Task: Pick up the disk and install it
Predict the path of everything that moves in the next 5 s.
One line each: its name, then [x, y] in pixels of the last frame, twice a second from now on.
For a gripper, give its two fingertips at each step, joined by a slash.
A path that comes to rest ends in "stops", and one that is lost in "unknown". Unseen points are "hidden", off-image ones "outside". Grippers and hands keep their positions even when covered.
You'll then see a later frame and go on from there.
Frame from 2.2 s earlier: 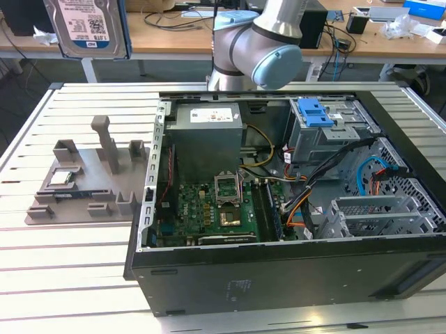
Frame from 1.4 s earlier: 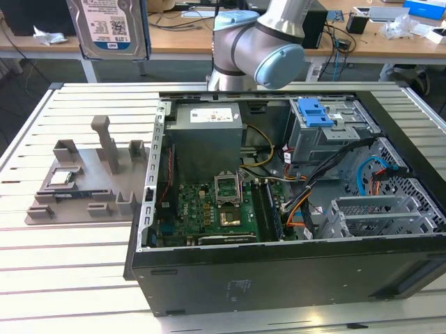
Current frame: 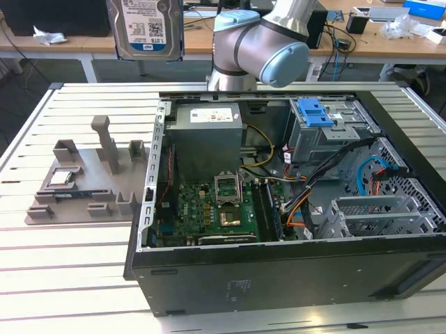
hard disk in blue caddy: [145, 9] [156, 10] [164, 12] [169, 17] [175, 24] [182, 35] [189, 45] [194, 53] [199, 60] [203, 65] [205, 67]
black two-finger gripper: outside outside outside outside [156, 12]/[157, 4] [163, 24]/[164, 16] [170, 36]/[172, 27] [174, 44]/[176, 34] [179, 51]/[179, 42] [182, 57]/[183, 47] [185, 60]/[186, 51]

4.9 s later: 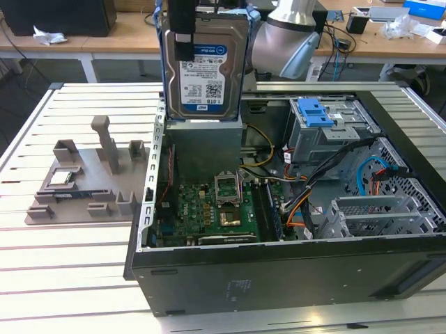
hard disk in blue caddy: [205, 67] [208, 69] [212, 71] [217, 73] [227, 74] [237, 75] [248, 76] [256, 77] [266, 78] [279, 80] [288, 82]
black two-finger gripper: [185, 60]/[185, 50] [188, 62]/[188, 53] [192, 65]/[192, 55] [197, 67]/[197, 57] [206, 68]/[206, 58] [218, 69]/[217, 59] [230, 70]/[228, 60] [238, 71]/[236, 61] [248, 73]/[246, 63] [263, 75]/[260, 66] [272, 78]/[269, 68]

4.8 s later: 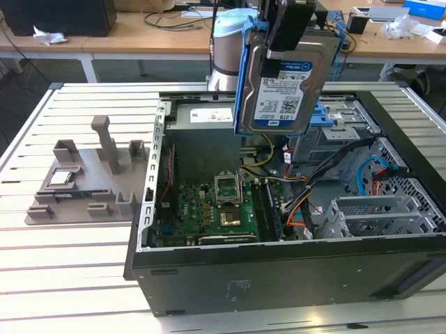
hard disk in blue caddy: [285, 81] [292, 84] [296, 88] [299, 93] [301, 98] [305, 103] [309, 110] [314, 117] [320, 122] [337, 127] [351, 131]
black two-finger gripper: [270, 77]/[267, 67] [276, 80]/[272, 70] [280, 84]/[276, 74] [283, 89]/[279, 79] [285, 94]/[281, 83] [288, 99]/[284, 89] [291, 106]/[286, 96] [295, 114]/[291, 103] [300, 120]/[296, 109] [319, 125]/[314, 114] [334, 130]/[328, 119]

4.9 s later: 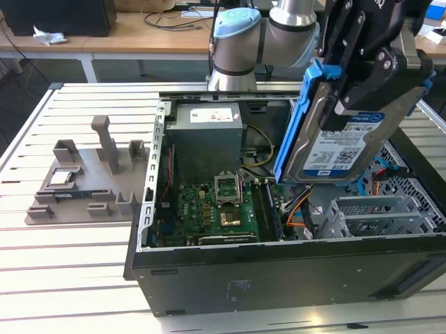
hard disk in blue caddy: [350, 130] [358, 135] [365, 139] [371, 143] [377, 148] [383, 152] [389, 157] [399, 165] [415, 166] [431, 164] [439, 162]
black two-finger gripper: [332, 129]/[327, 118] [340, 134]/[334, 123] [348, 139]/[341, 128] [355, 143]/[348, 131] [361, 148]/[355, 136] [368, 153]/[361, 141] [376, 158]/[369, 146] [387, 167]/[379, 155] [404, 168]/[396, 156] [422, 167]/[414, 155] [432, 165]/[423, 153]

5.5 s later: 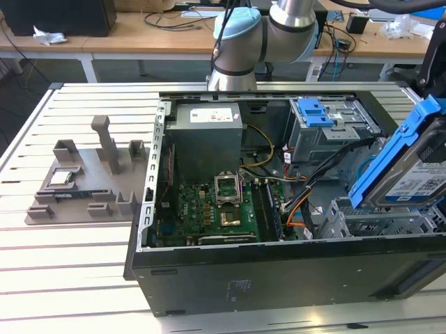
hard disk in blue caddy: [441, 159] [440, 157] [440, 157] [439, 158] [437, 159] [433, 160] [429, 161] [424, 163] [420, 164] [416, 168] [412, 172]
black two-finger gripper: [433, 161]/[424, 150] [433, 160]/[424, 148] [432, 160]/[423, 148] [432, 160]/[423, 148] [430, 161]/[421, 150] [425, 163]/[417, 151] [421, 164]/[413, 153] [417, 166]/[409, 154] [413, 167]/[405, 156] [409, 171]/[401, 160] [405, 176]/[397, 165]

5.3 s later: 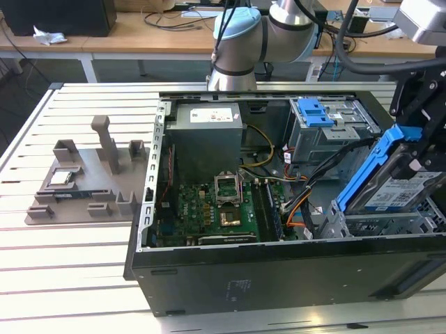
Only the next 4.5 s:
hard disk in blue caddy: [409, 174] [408, 175] [391, 193] [364, 221] stops
black two-finger gripper: [402, 178]/[395, 168] [401, 180]/[394, 169] [401, 181]/[391, 163] [403, 183]/[387, 153] [403, 183]/[387, 153] [400, 180]/[389, 160] [395, 175]/[392, 170] [395, 176]/[392, 172] [392, 181]/[389, 177] [387, 188]/[385, 184]

